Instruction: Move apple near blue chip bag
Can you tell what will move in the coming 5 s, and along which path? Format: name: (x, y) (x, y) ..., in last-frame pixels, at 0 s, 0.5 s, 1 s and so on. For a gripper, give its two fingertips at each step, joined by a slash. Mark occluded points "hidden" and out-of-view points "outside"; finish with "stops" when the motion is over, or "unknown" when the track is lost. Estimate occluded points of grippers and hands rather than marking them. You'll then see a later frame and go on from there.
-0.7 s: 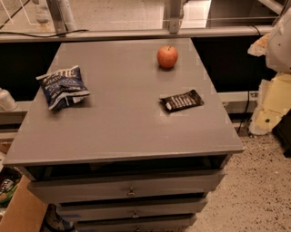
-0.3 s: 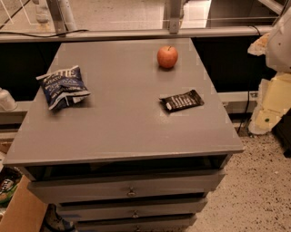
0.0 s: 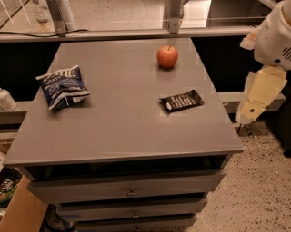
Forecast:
red apple: (167, 57) (167, 57) (167, 57) (167, 57) (167, 57) (167, 57) (167, 57) (167, 57) (167, 57) (167, 56) (157, 54)
robot gripper: (241, 121)/(241, 45) (216, 99)/(227, 35) (205, 91)/(221, 33) (197, 89)/(217, 36) (184, 80)/(210, 39) (173, 71)/(203, 42) (162, 68)/(189, 44) (154, 67)/(176, 46) (154, 66)/(167, 51) (154, 62)/(161, 52) (145, 58)/(153, 47)

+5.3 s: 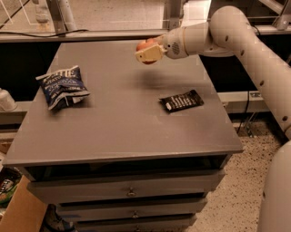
red apple: (148, 52) (144, 53) (130, 57) (110, 65) (95, 70) (90, 77) (91, 82) stops
robot gripper: (136, 56)/(145, 43) (132, 57)/(141, 45) (119, 60)/(127, 48) (99, 68)/(107, 56) (84, 75)/(91, 61) (80, 85)/(86, 69) (82, 91)/(87, 73) (82, 91)/(87, 73) (82, 91)/(87, 73) (84, 95)/(89, 71) (92, 101)/(96, 66)

